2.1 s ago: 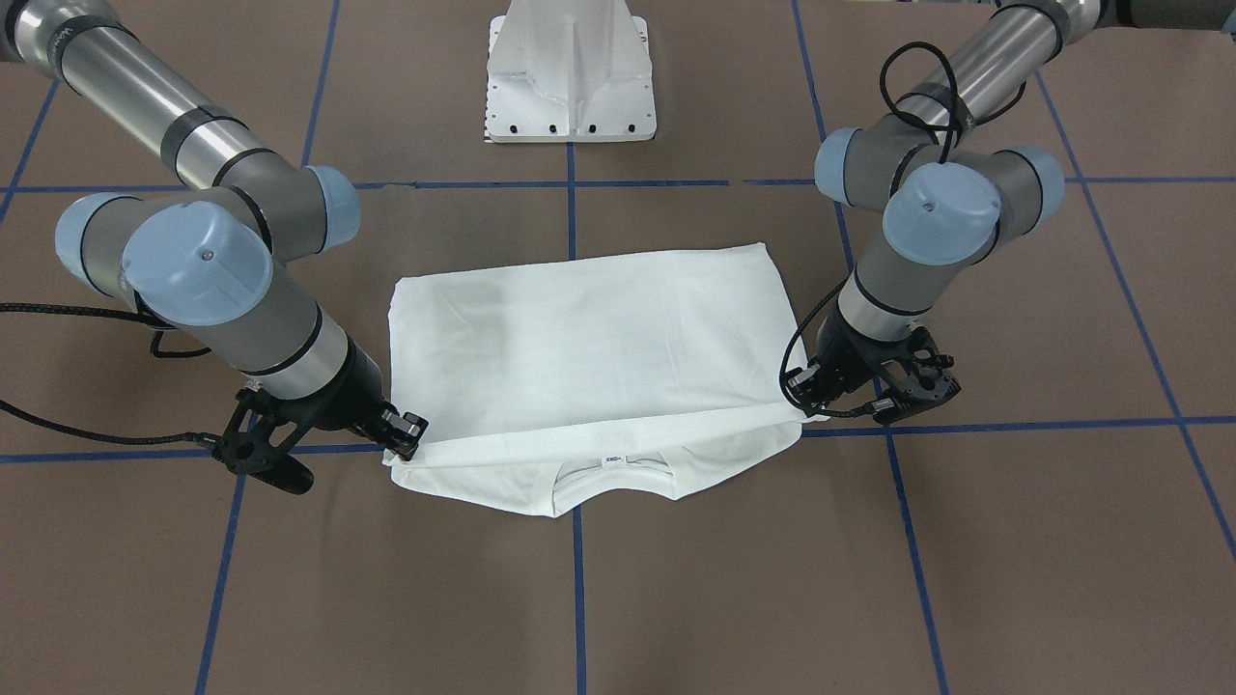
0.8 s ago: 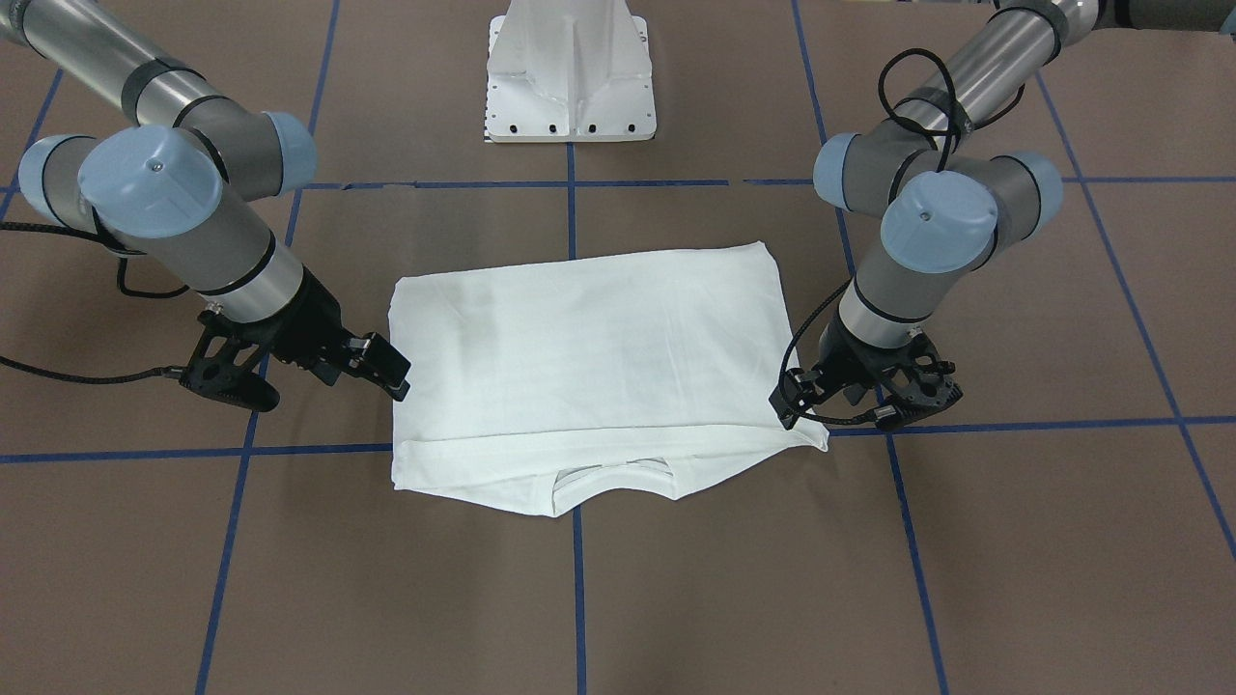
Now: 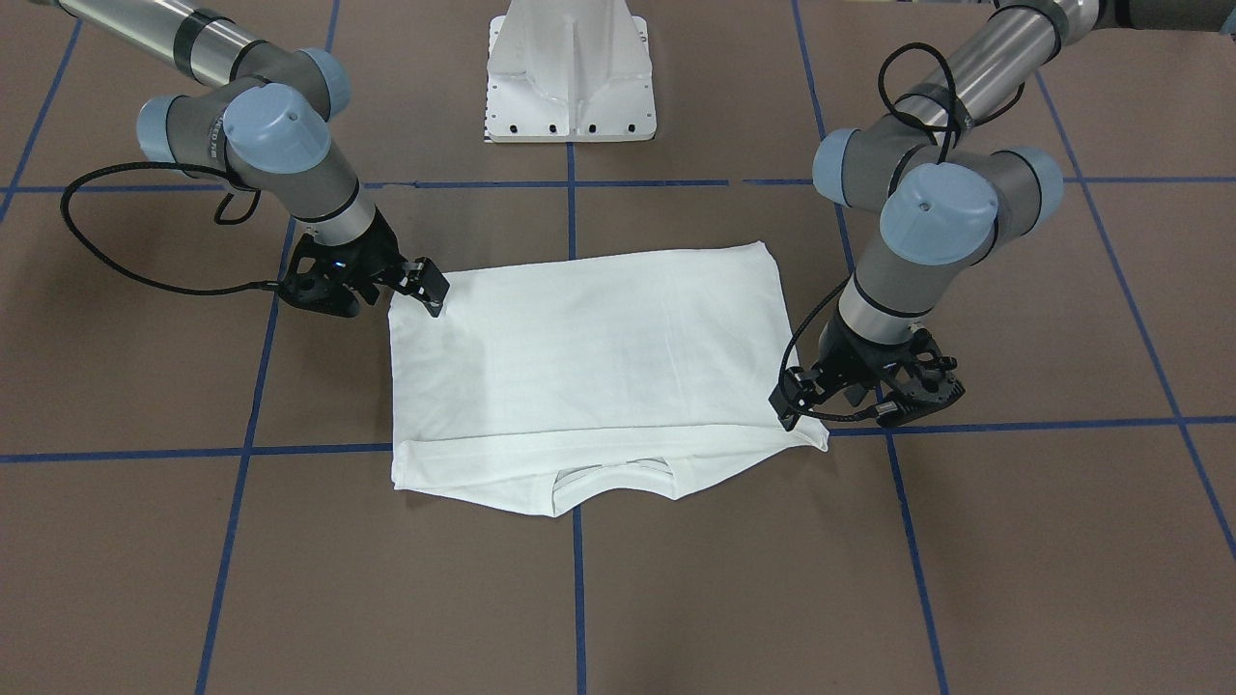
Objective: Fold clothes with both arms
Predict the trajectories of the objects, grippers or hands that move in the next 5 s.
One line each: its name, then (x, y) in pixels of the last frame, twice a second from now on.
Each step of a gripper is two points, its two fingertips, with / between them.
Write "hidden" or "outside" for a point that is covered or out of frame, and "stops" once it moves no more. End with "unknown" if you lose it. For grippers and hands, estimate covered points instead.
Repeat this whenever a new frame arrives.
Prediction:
white folded T-shirt: (595, 373) (595, 373) (595, 373) (553, 351) (500, 323) (455, 291) (430, 249) (421, 234) stops
robot's left gripper: (847, 402)/(786, 423) (847, 403)/(787, 424) (849, 405)/(788, 426) (846, 405)/(785, 427) (841, 406)/(780, 428) (843, 409)/(782, 432) (844, 410)/(782, 432) (829, 407)/(767, 426) (728, 330)/(667, 340) (654, 220)/(598, 232) (645, 212)/(593, 228)
robot's right gripper: (436, 313)/(377, 302) (439, 293)/(386, 284) (419, 285)/(411, 284) (395, 295)/(394, 294) (330, 251)/(329, 251) (324, 136)/(322, 136) (354, 68)/(351, 68) (414, 80)/(370, 78) (400, 154)/(342, 153) (352, 193)/(293, 195) (353, 195)/(294, 199)

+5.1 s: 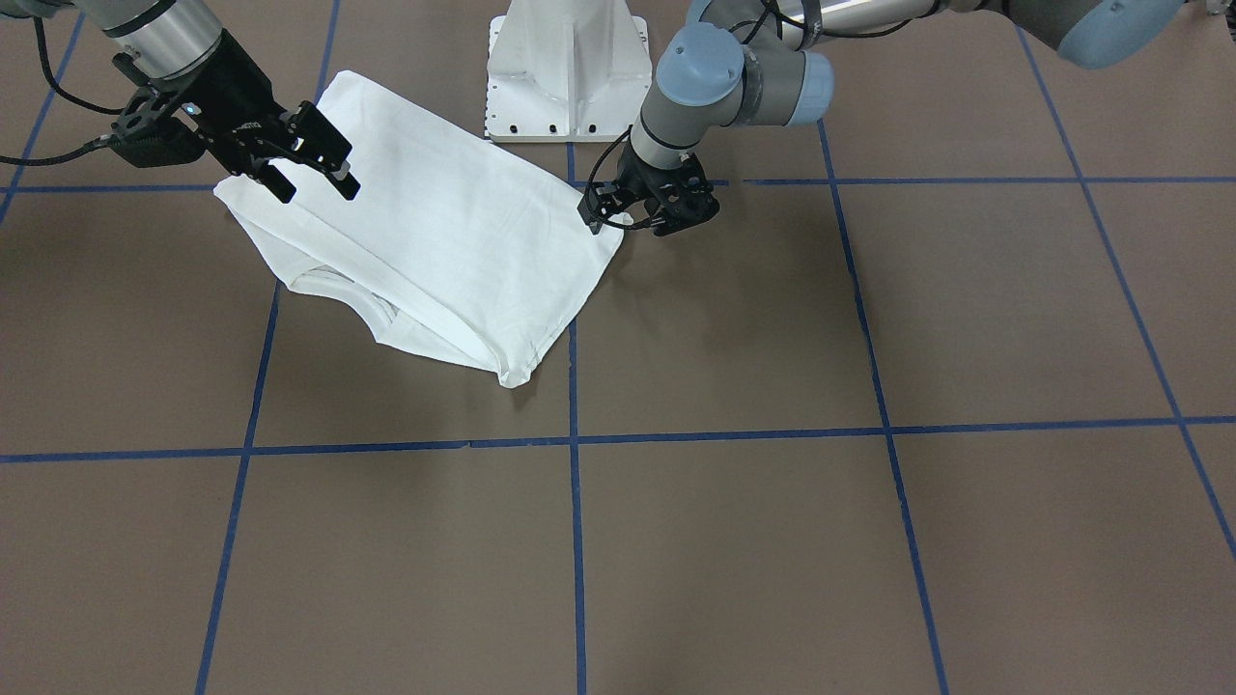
white folded T-shirt: (421, 234) (421, 234) (421, 234) (421, 234) (425, 237) (458, 266) (492, 296) (528, 339) (562, 399) (569, 419) (577, 439)
robot's left gripper: (645, 212)/(593, 228) (638, 205)/(587, 220) (630, 205)/(586, 217) (631, 209)/(589, 221) (622, 217)/(598, 224) (615, 236)/(614, 236) (663, 305)/(661, 305) (698, 390)/(696, 391) (721, 510)/(719, 510) (709, 573)/(706, 573) (744, 580)/(694, 589)
robot's right gripper: (354, 196)/(295, 199) (354, 197)/(295, 200) (352, 199)/(293, 201) (350, 200)/(291, 202) (346, 204)/(287, 205) (343, 206)/(284, 206) (338, 212)/(279, 211) (336, 218)/(278, 216) (337, 222)/(278, 220) (338, 226)/(279, 223) (345, 238)/(285, 236)

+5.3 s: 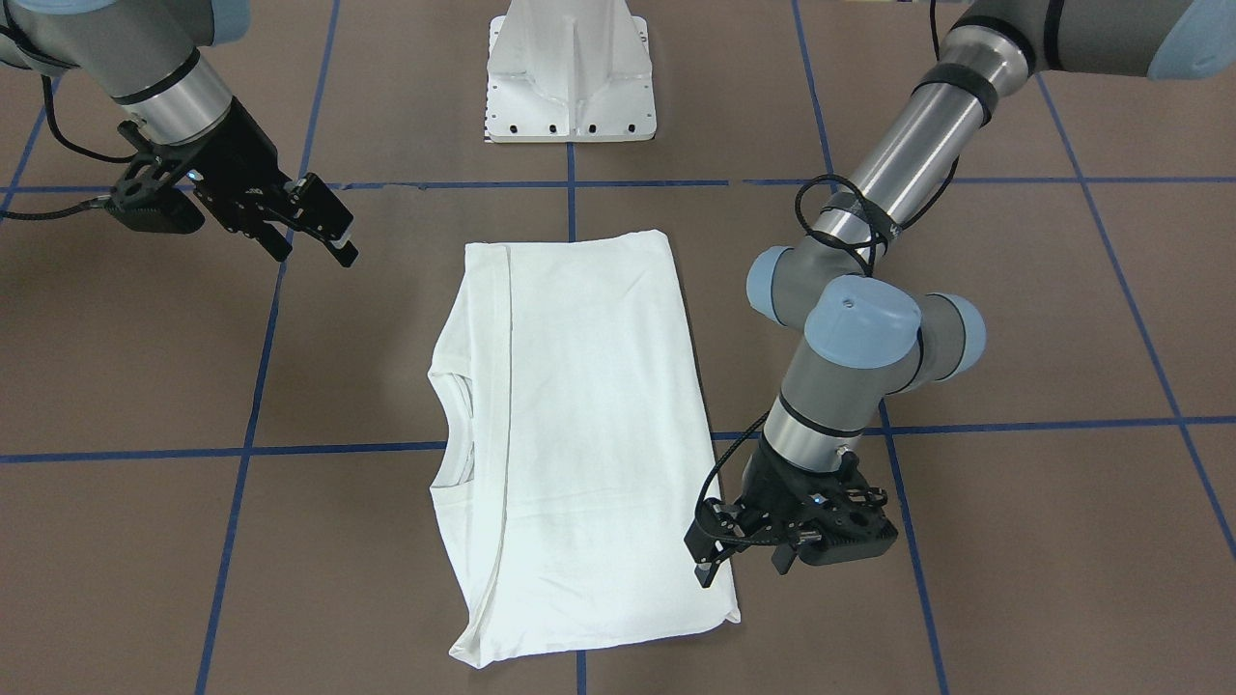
robot's left gripper: (773, 568)/(703, 579) (825, 472)/(760, 474) (860, 371)/(794, 364) (879, 339)/(812, 329) stops
robot's right gripper: (351, 262)/(290, 258) (402, 296)/(327, 291) (487, 304)/(412, 307) (514, 293)/(446, 302) (527, 270)/(464, 280) (520, 266)/(459, 276) (509, 265)/(448, 275) (487, 274)/(425, 284) (409, 277)/(341, 288) (396, 299)/(322, 311) (487, 341)/(415, 358)

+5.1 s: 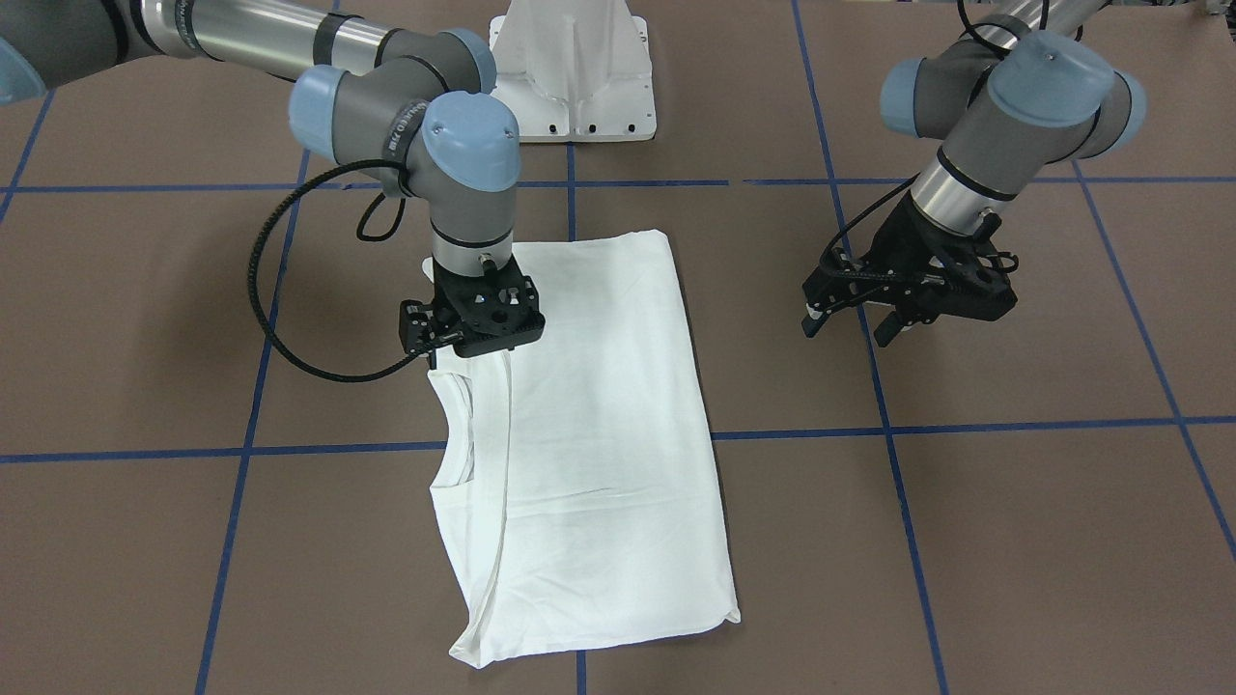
robot's left gripper: (874, 342)/(808, 333) (872, 343)/(806, 334) (871, 344)/(805, 334) (870, 344)/(804, 335) (865, 345)/(799, 335) (859, 346)/(792, 335) (853, 346)/(787, 335) (765, 291)/(707, 290) (688, 234)/(636, 244) stops
robot's right gripper: (505, 347)/(435, 364) (525, 353)/(460, 372) (510, 352)/(446, 370) (493, 357)/(429, 375) (426, 359)/(357, 374) (390, 359)/(315, 373) (433, 347)/(357, 366) (434, 294)/(359, 311) (430, 269)/(354, 286) stops

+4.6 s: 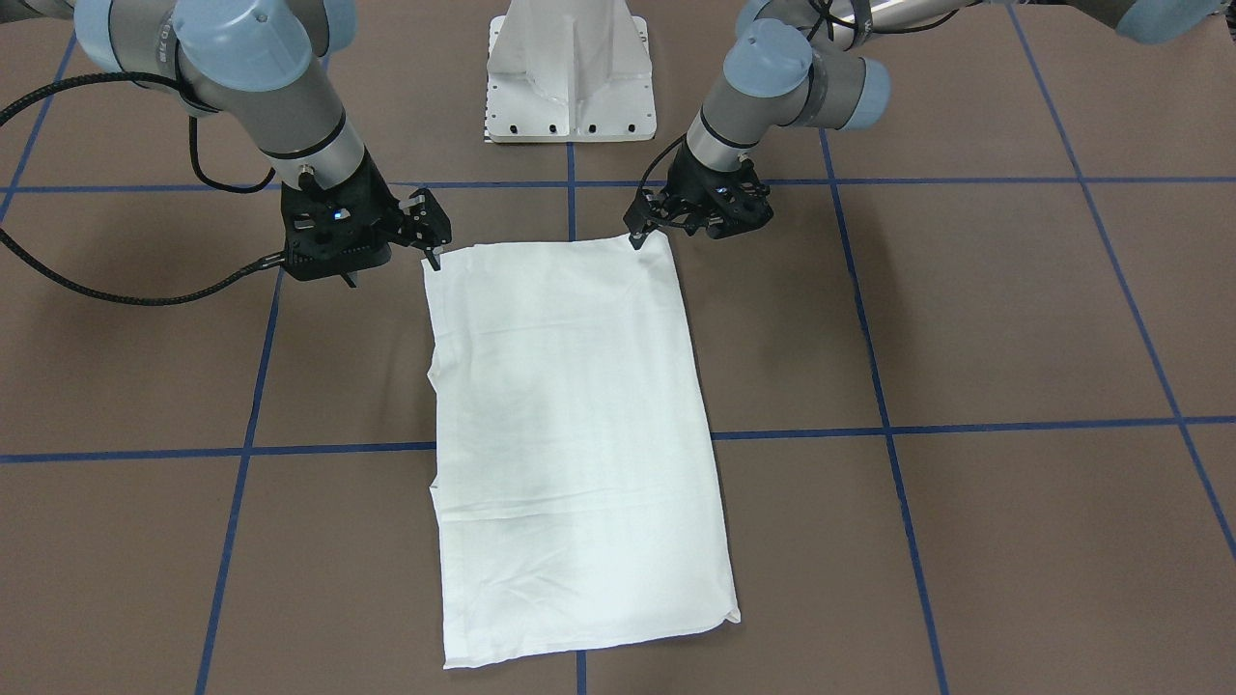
robot's left gripper: (684, 232)/(634, 244) (679, 236)/(634, 248) (661, 241)/(632, 248) (660, 249)/(632, 256) (667, 256)/(640, 263) (667, 256)/(641, 263) (663, 255)/(642, 260) (654, 253)/(644, 255) stops
robot's right gripper: (434, 266)/(359, 282) (433, 266)/(357, 282) (430, 268)/(354, 283) (429, 268)/(353, 283) (429, 268)/(354, 283) (429, 268)/(353, 283) (429, 269)/(353, 284) (429, 269)/(353, 283) (457, 264)/(385, 262) (493, 263)/(430, 245) (511, 280)/(459, 250)

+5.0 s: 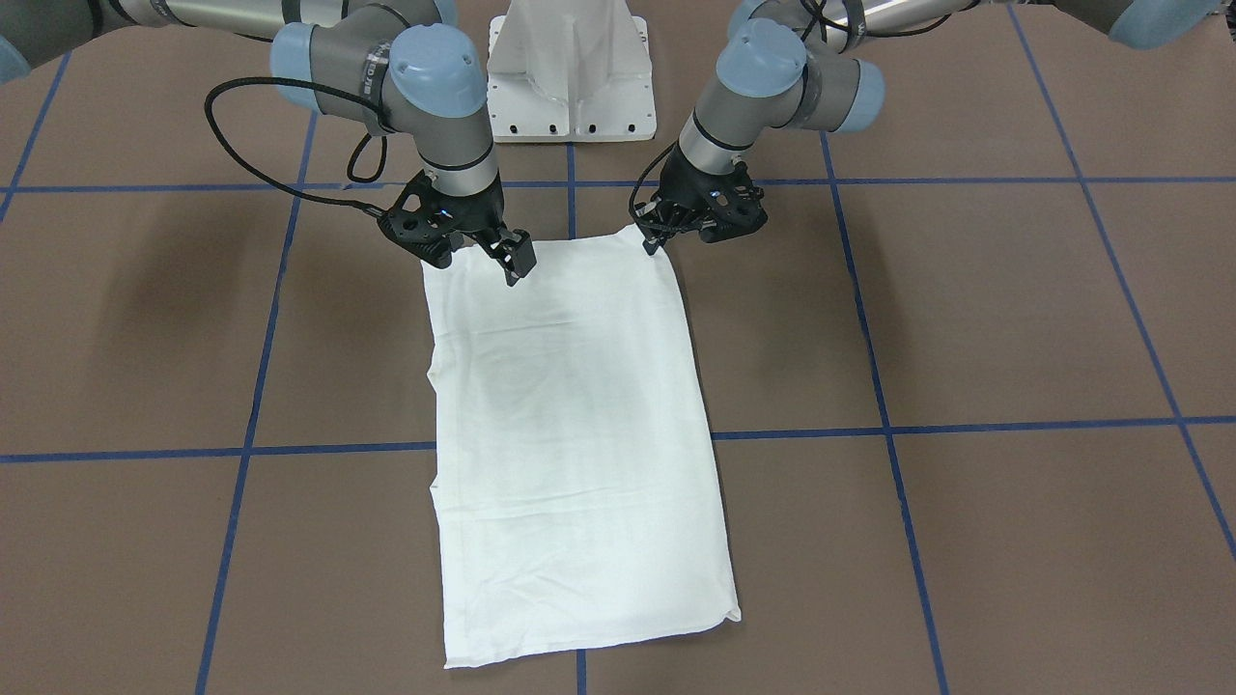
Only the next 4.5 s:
white folded T-shirt: (574, 450) (574, 449) (574, 448) (572, 445) (569, 439) (567, 434) (568, 397) (571, 349) (574, 301) (574, 251)
robot's left gripper: (649, 250)/(648, 250) (648, 249)/(647, 249) (645, 246)/(644, 246) (643, 243)/(642, 243) (642, 241)/(641, 241) (642, 241)/(641, 241) (641, 240)/(640, 240) (639, 214)/(638, 214) (639, 123)/(639, 123) (636, 66)/(635, 66)
robot's right gripper: (511, 280)/(459, 250) (503, 276)/(453, 244) (490, 273)/(441, 240) (491, 270)/(444, 240) (486, 268)/(454, 247) (478, 261)/(468, 255) (478, 256)/(475, 254) (483, 223)/(480, 221) (488, 136)/(484, 135) (489, 103)/(486, 102)

